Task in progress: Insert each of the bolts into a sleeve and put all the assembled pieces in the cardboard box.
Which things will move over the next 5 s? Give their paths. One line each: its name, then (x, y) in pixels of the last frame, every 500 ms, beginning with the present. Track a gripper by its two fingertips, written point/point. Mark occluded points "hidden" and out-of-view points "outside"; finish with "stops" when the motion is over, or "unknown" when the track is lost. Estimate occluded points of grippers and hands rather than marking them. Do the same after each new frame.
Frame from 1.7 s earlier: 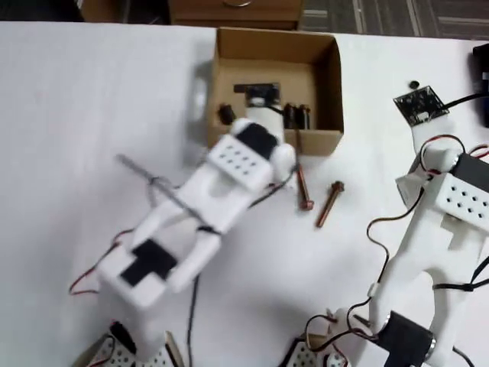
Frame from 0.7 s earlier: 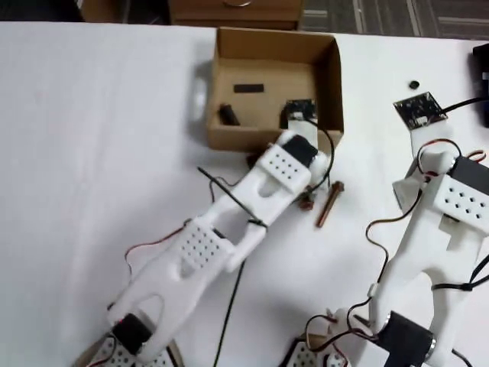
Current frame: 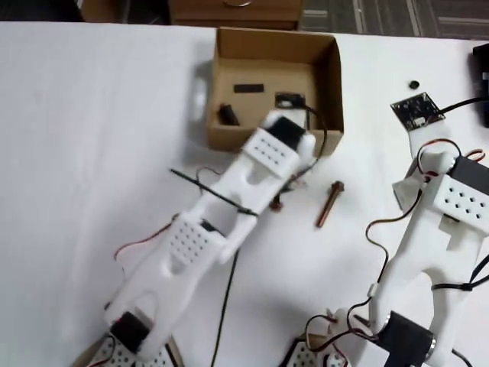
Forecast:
copper bolt: (286, 187) (223, 180) (192, 196) (183, 205) (183, 206) (183, 203) (183, 198) (183, 195) stops
left gripper: (283, 177)/(293, 180) (220, 171)/(230, 176) (187, 190)/(191, 199) (177, 200)/(178, 210) (178, 200)/(179, 210) (172, 197)/(183, 198) (161, 193)/(190, 178) (156, 201)/(181, 182) (161, 201)/(182, 181) (163, 200)/(183, 179) (166, 201)/(183, 181)
right gripper: (410, 187)/(421, 182) (409, 188)/(420, 183) (398, 188)/(408, 182) (391, 189)/(401, 182) (387, 191)/(397, 184) stops

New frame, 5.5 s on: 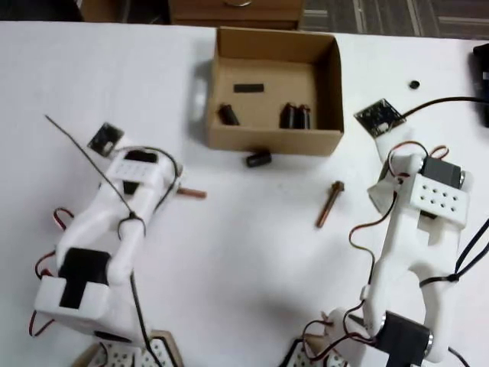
copper bolt: (183, 191) (182, 195) (179, 191) (170, 161) (182, 125) (215, 100) (228, 117) (234, 128) (240, 135) (245, 142) (247, 144)
black sleeve: hidden hidden hidden hidden (357, 135) (322, 167) (277, 198) (264, 202) (259, 201) (254, 199) (256, 197)
left gripper: (164, 194)/(173, 182) (164, 193)/(172, 184) (164, 185)/(171, 178) (158, 149)/(168, 145) (176, 113)/(186, 111) (209, 102)/(221, 104) (222, 121)/(235, 123) (228, 131)/(240, 133) (233, 138)/(246, 140) (239, 145)/(251, 146) (240, 147)/(253, 148)
right gripper: (387, 189)/(397, 182) (387, 189)/(397, 182) (387, 186)/(397, 180) (388, 174)/(399, 170) (357, 146)/(371, 143) (314, 169)/(329, 167) (269, 200)/(284, 196) (256, 205)/(271, 200) (252, 204)/(266, 198) (248, 202)/(262, 196) (250, 200)/(264, 194)

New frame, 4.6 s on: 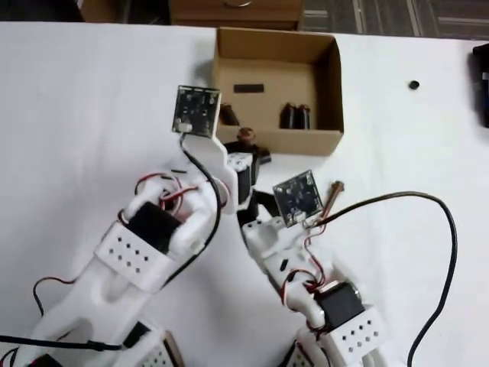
copper bolt: (246, 144) (247, 144) (251, 163) (255, 175) (255, 167) (258, 169) (264, 184) (282, 180) (306, 162) hidden hidden
black sleeve: (253, 199) (257, 196) (258, 196) hidden hidden hidden (264, 192) (282, 188) (305, 168) hidden hidden
left gripper: (240, 146)/(252, 148) (240, 147)/(253, 148) (244, 166)/(256, 168) (246, 175)/(272, 184) (244, 162)/(287, 172) (232, 142)/(285, 146) (216, 121)/(275, 121) (170, 130)/(181, 128) (151, 183)/(162, 185) (155, 199)/(165, 200) (156, 203)/(166, 204)
right gripper: (247, 202)/(261, 196) (251, 199)/(264, 193) (251, 199)/(265, 193) (253, 198)/(267, 192) (254, 197)/(268, 192) (255, 195)/(270, 190) (257, 192)/(273, 187) (274, 187)/(290, 183) (296, 167)/(313, 167) (304, 122)/(318, 121) (309, 114)/(322, 114)

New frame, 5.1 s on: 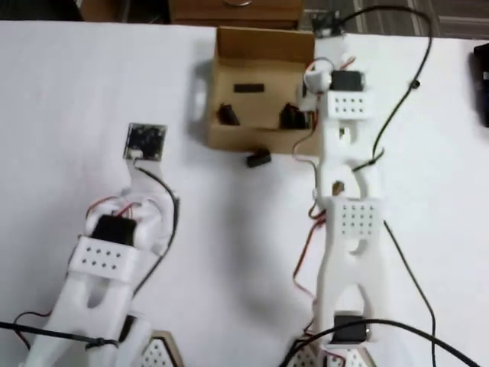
left gripper: (156, 203)/(166, 204) (158, 203)/(171, 204) (160, 203)/(175, 205) (160, 203)/(177, 205) (156, 204)/(169, 205) (152, 204)/(163, 205) (151, 204)/(162, 205) (151, 204)/(162, 205) (151, 204)/(162, 205) (154, 203)/(167, 204) (162, 200)/(181, 202)
right gripper: (309, 115)/(322, 115) (315, 112)/(330, 112) (320, 109)/(338, 108) (339, 119)/(357, 120) (330, 161)/(342, 152) (293, 177)/(296, 159) (263, 167)/(259, 148) (261, 164)/(257, 149) (261, 163)/(256, 150) (275, 152)/(275, 141) (311, 121)/(320, 112)

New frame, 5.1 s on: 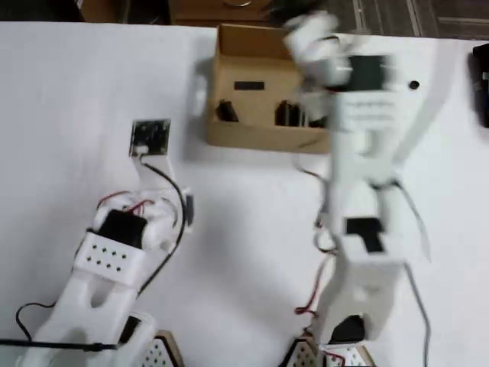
copper bolt: (330, 203) (330, 203) hidden (330, 203) (330, 203) (330, 203) (331, 204) (331, 200) (306, 159) (263, 126) hidden
black sleeve: hidden hidden hidden hidden hidden hidden hidden hidden hidden (313, 165) (281, 175)
left gripper: (164, 200)/(183, 201) (278, 183)/(299, 188) (326, 194)/(348, 204) (319, 188)/(339, 199) (323, 188)/(343, 200) (326, 194)/(344, 205) (328, 197)/(343, 207) (328, 192)/(338, 198) (305, 150)/(314, 156) (264, 116)/(273, 120) (210, 120)/(220, 123)
right gripper: (319, 115)/(329, 106) (470, 161)/(482, 161) (466, 221)/(477, 225) (441, 225)/(453, 226) (434, 224)/(447, 224) (434, 223)/(446, 224) (434, 223)/(446, 224) (429, 220)/(441, 221) (402, 204)/(415, 205) (339, 180)/(353, 178) (273, 179)/(288, 175)

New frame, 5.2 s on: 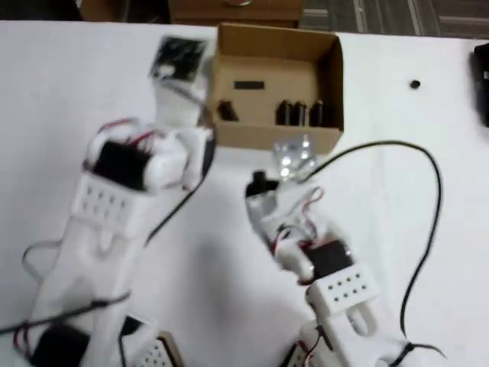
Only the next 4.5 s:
copper bolt: hidden (177, 144) (176, 138) (181, 147) (191, 150) (199, 154) (202, 155) (209, 161) (212, 167) (216, 173)
black sleeve: (260, 182) (239, 214) (225, 227) (225, 224) (222, 218) (219, 209) (218, 206) (219, 206) (220, 208) (222, 210)
left gripper: (188, 131)/(199, 134) (171, 146)/(183, 145) (170, 140)/(182, 138) (175, 147)/(187, 144) (185, 150)/(196, 147) (193, 153)/(205, 151) (196, 155)/(207, 152) (202, 161)/(214, 159) (206, 168)/(218, 166) (210, 174)/(222, 173)
right gripper: (252, 187)/(267, 182) (231, 219)/(246, 213) (218, 232)/(233, 226) (218, 230)/(232, 224) (215, 224)/(230, 218) (212, 213)/(226, 208) (211, 209)/(226, 206) (212, 209)/(226, 206) (214, 212)/(228, 208) (215, 214)/(230, 209)

